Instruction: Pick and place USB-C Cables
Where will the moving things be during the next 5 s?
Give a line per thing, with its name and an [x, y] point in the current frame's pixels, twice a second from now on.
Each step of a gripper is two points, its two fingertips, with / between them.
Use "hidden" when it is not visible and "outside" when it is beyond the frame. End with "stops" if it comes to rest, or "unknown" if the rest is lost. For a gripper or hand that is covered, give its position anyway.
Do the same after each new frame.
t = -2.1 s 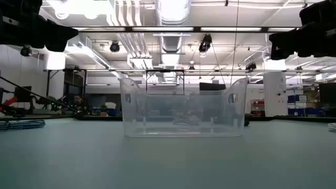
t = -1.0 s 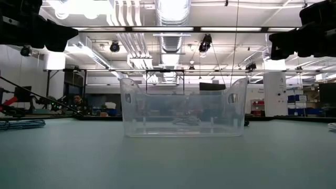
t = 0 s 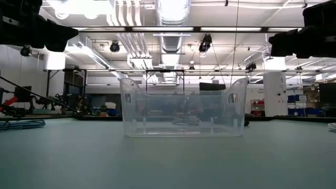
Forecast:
left gripper: [78, 31]/[78, 33] [78, 31]/[78, 33] [76, 19]/[77, 21] [71, 0]/[72, 2] [73, 2]/[74, 3] [91, 8]/[91, 11] [95, 33]/[95, 35] [63, 61]/[64, 63] [24, 90]/[25, 92] [0, 109]/[7, 110] [0, 114]/[16, 113]
right gripper: [269, 38]/[269, 41] [269, 38]/[269, 41] [272, 24]/[272, 27] [282, 1]/[281, 3] [290, 0]/[289, 0] stops

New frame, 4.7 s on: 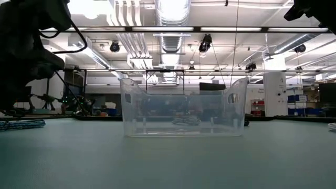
blue braided cable bundle: [6, 125] [6, 125] [6, 125] [6, 125] [8, 125] [13, 116] [30, 94] [59, 63] [93, 38] [131, 25] [161, 31]
left gripper: [0, 111]/[12, 111] [0, 115]/[19, 114] [0, 119]/[18, 117] [1, 126]/[13, 123] [4, 129]/[10, 127] [11, 122]/[15, 121] [31, 99]/[35, 98] [64, 67]/[68, 67] [98, 43]/[101, 44] [134, 31]/[137, 31] [162, 35]/[164, 35]

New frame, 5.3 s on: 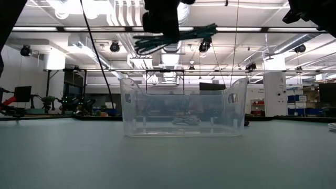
blue braided cable bundle: [175, 39] [185, 61] [186, 66] [188, 72] [189, 76] [188, 79] [185, 87] [181, 98] [182, 105] [180, 107] [178, 112]
left gripper: [175, 43]/[176, 41] [182, 66]/[183, 64] [183, 71]/[185, 70] [184, 77]/[186, 76] [185, 82]/[187, 81] [184, 85]/[186, 83] [181, 93]/[183, 91] [178, 104]/[180, 102] [178, 110]/[180, 108] [175, 112]/[177, 111] [174, 117]/[176, 115]

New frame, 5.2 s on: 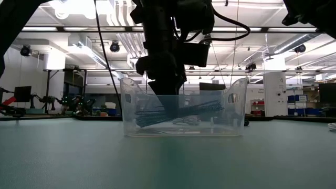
blue braided cable bundle: [178, 113] [180, 119] [181, 123] stops
left gripper: [173, 119]/[175, 117] [175, 119]/[177, 116] [176, 119]/[178, 115] [181, 82]/[183, 81] [180, 33]/[180, 35] [161, 15]/[161, 18] [142, 15]/[141, 18] [130, 7]/[128, 10] [121, 1]/[119, 3] [118, 7]/[117, 10] [116, 10]/[115, 13]
right gripper: [283, 0]/[281, 0] [283, 0]/[281, 0] [283, 0]/[281, 0] [277, 0]/[275, 2] [268, 4]/[267, 7] [260, 14]/[259, 17] [244, 25]/[244, 28] [221, 43]/[221, 44] [198, 67]/[200, 68] [184, 79]/[186, 80] [178, 90]/[181, 91]

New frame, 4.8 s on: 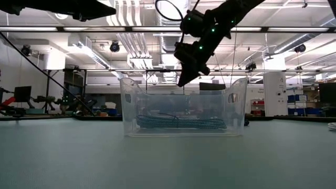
white cable bundle: [186, 121] [186, 121] [186, 121] [186, 121] [186, 121] [186, 121] [186, 121] [186, 121] [186, 121] [186, 119] [183, 111]
right gripper: [178, 86]/[181, 87] [177, 98]/[183, 98] [178, 105]/[190, 106] [180, 109]/[192, 109] [181, 113]/[194, 113] [182, 117]/[195, 117] [184, 119]/[194, 119] [186, 122]/[193, 122] [188, 123]/[192, 123] [188, 122]/[191, 122] [185, 113]/[188, 113]

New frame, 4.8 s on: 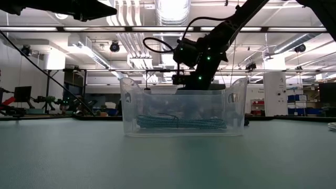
white cable bundle: [185, 117] [180, 98] [175, 71] [175, 50] [180, 34] [185, 18] [193, 9] [193, 20] [190, 34] [185, 42] [185, 53]
right gripper: [187, 119]/[190, 119] [181, 100]/[184, 100] [174, 72]/[177, 73] [175, 51]/[178, 52] [181, 36]/[184, 37] [187, 21]/[191, 23] [196, 14]/[199, 15] [196, 24]/[199, 26] [193, 37]/[196, 38] [187, 46]/[191, 47] [186, 56]/[190, 57]

